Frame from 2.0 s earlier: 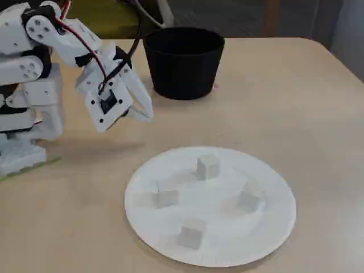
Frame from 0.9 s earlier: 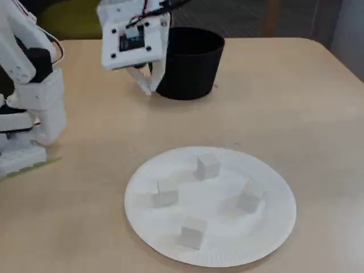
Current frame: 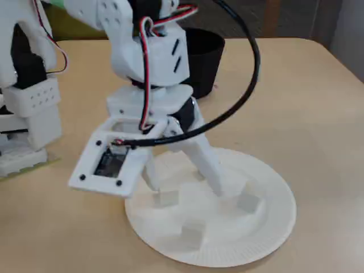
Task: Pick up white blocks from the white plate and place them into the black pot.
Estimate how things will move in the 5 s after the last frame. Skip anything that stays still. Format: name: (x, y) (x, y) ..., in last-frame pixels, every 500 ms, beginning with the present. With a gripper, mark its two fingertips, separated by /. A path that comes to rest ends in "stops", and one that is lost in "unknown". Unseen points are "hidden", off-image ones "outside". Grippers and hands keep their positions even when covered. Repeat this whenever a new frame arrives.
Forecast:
white block: (193, 234) (193, 234) (194, 234) (195, 231) (216, 138) (246, 7) hidden hidden hidden hidden hidden
gripper: (158, 189)/(216, 199) (157, 217)/(210, 232) (174, 229)/(216, 238) (189, 235)/(208, 239) (225, 173)/(240, 172) outside (184, 5)/outside (176, 45)/(182, 38) (182, 48)/(201, 26) (206, 55)/(206, 55) (196, 123)/(196, 123)

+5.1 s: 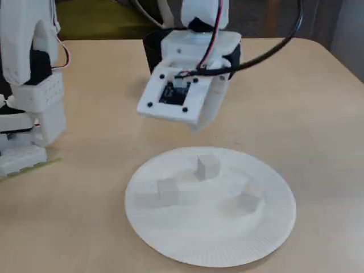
white block: (251, 197) (251, 197) (251, 197) (251, 197) hidden hidden hidden (178, 0) (178, 18) (178, 41) hidden
gripper: (197, 131)/(197, 131) (199, 160)/(264, 175) (219, 178)/(274, 198) (221, 189)/(261, 207) (246, 194)/(259, 199) outside outside outside (170, 40)/(178, 36) (169, 60)/(176, 57) (176, 50)/(191, 40)

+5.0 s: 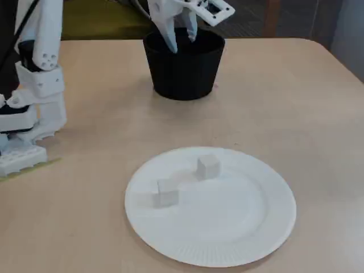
white block: (168, 192) (168, 192) (168, 192) (168, 192) hidden hidden hidden (260, 65) hidden hidden hidden
gripper: (176, 50)/(191, 40) outside (151, 113)/(151, 113) (137, 149)/(137, 149) (133, 173)/(185, 176) (137, 187)/(188, 190) (158, 199)/(176, 200) (209, 164)/(224, 161) outside outside (176, 2)/outside

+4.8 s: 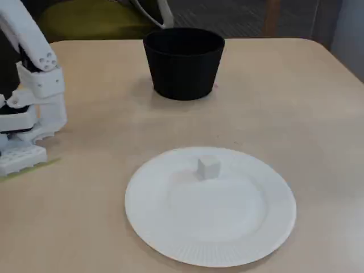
white block: hidden (173, 2) (176, 21) (178, 36) hidden hidden hidden hidden hidden hidden hidden
white block: (209, 167) (209, 167) (209, 167) (209, 167) (209, 167) (209, 167) (209, 167) (209, 167) (209, 167) (210, 168) (234, 142)
gripper: outside (175, 8)/(179, 1) (180, 17)/(183, 11) (185, 24)/(199, 3) (210, 19)/(210, 19) (175, 84)/(175, 84) (172, 110)/(172, 110) (185, 122)/(199, 141) (187, 149)/(217, 181) (192, 167)/(210, 186) (201, 173)/(209, 181)

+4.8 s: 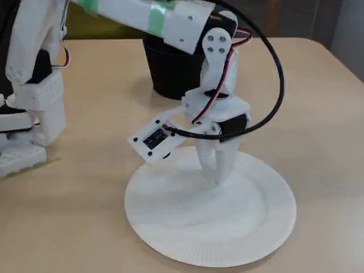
white block: (212, 169) (266, 100) (320, 30) hidden hidden (178, 27) hidden hidden hidden hidden hidden
gripper: (201, 172)/(210, 181) (231, 170)/(242, 176) (318, 32)/(331, 18) outside (174, 23)/(180, 17) (176, 36)/(182, 29) (177, 33)/(189, 19) outside outside (155, 87)/(155, 87) (146, 122)/(146, 122)

